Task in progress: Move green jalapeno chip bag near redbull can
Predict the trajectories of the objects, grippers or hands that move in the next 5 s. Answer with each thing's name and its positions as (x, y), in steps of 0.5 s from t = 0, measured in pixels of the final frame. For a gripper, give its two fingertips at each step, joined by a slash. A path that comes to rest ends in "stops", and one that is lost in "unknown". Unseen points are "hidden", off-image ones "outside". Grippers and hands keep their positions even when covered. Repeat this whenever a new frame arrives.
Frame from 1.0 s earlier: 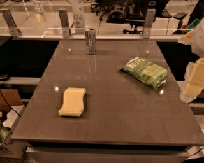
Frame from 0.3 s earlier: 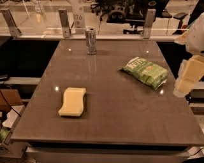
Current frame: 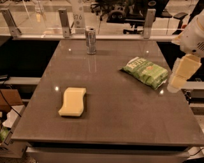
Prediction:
green jalapeno chip bag: (145, 72) (145, 72) (145, 72) (145, 72) (145, 72) (145, 72) (144, 71) (142, 68) (137, 63) (130, 58) (122, 54)
robot gripper: (172, 91)/(171, 81) (164, 87)/(164, 78) (156, 85)/(157, 76) (152, 86)/(153, 75) (149, 86)/(150, 74) (146, 86)/(148, 73) (145, 83)/(147, 72) (144, 78)/(145, 71) (140, 71)/(141, 66) (132, 64)/(133, 60) (124, 61)/(125, 57)

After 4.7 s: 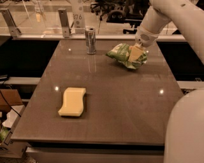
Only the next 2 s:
green jalapeno chip bag: (127, 56) (119, 53) (114, 52) (111, 53) (109, 55)
robot gripper: (129, 62)/(131, 59) (122, 60)/(123, 56) (116, 59)/(117, 55) (113, 60)/(114, 54) (110, 64)/(113, 53)

